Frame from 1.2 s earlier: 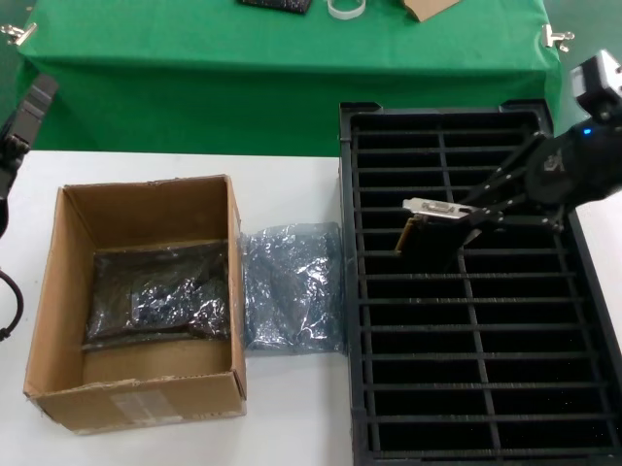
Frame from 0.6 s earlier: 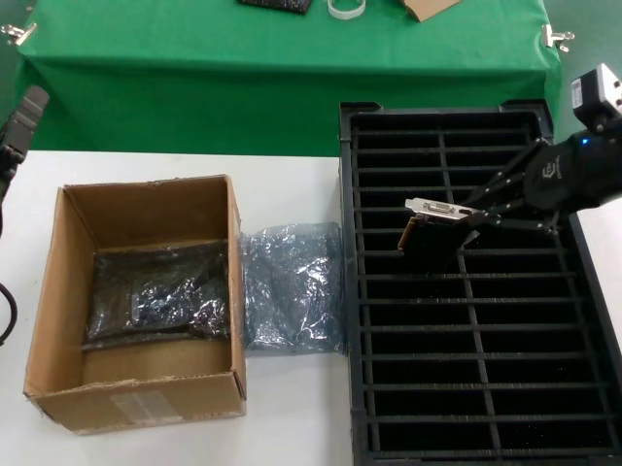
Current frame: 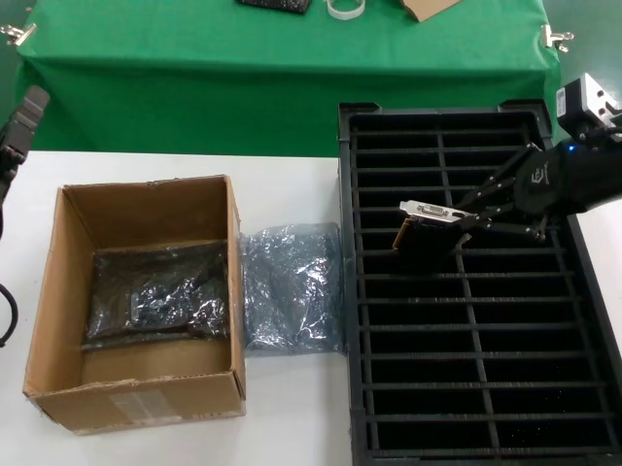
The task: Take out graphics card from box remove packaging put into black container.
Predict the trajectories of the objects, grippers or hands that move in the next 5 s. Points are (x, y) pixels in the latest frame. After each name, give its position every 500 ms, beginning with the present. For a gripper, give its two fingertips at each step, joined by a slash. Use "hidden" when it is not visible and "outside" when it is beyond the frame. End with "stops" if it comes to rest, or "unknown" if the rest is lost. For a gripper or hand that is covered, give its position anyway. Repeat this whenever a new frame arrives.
graphics card with silver bracket: (431, 240) (429, 239) (434, 241) (435, 245) (432, 249) (428, 252) (425, 256) (424, 258) (427, 255) (418, 266) (418, 266)
robot's left gripper: (34, 97)/(36, 95) (34, 100)/(37, 98) (34, 100)/(37, 98) (30, 104)/(33, 103) (34, 108)/(37, 107) (33, 111)/(36, 109) (23, 114)/(26, 113) (18, 114)/(22, 113) (18, 115)/(22, 113) (14, 115)/(18, 113) outside
robot's right gripper: (448, 227)/(449, 216) (446, 233)/(447, 223) (454, 233)/(454, 222) (456, 238)/(455, 227) (453, 249)/(452, 238) (443, 250)/(442, 238) (433, 256)/(433, 245) (432, 258)/(432, 247) (433, 262)/(432, 240) (436, 274)/(433, 227) (436, 191)/(446, 110)

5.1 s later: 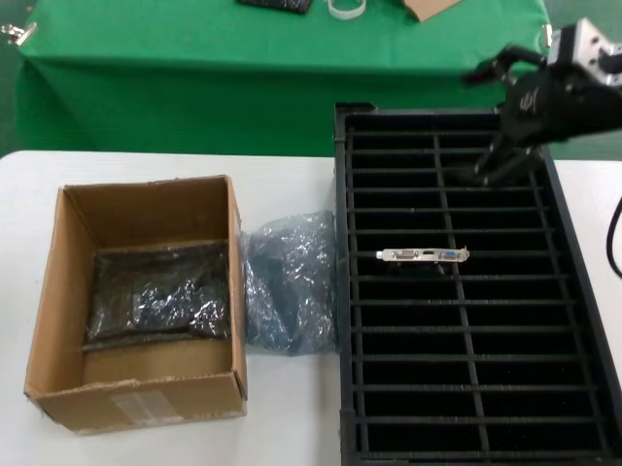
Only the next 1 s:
robot's right gripper: (440, 165)/(456, 83) (447, 111)/(492, 13) (434, 141)/(491, 57)

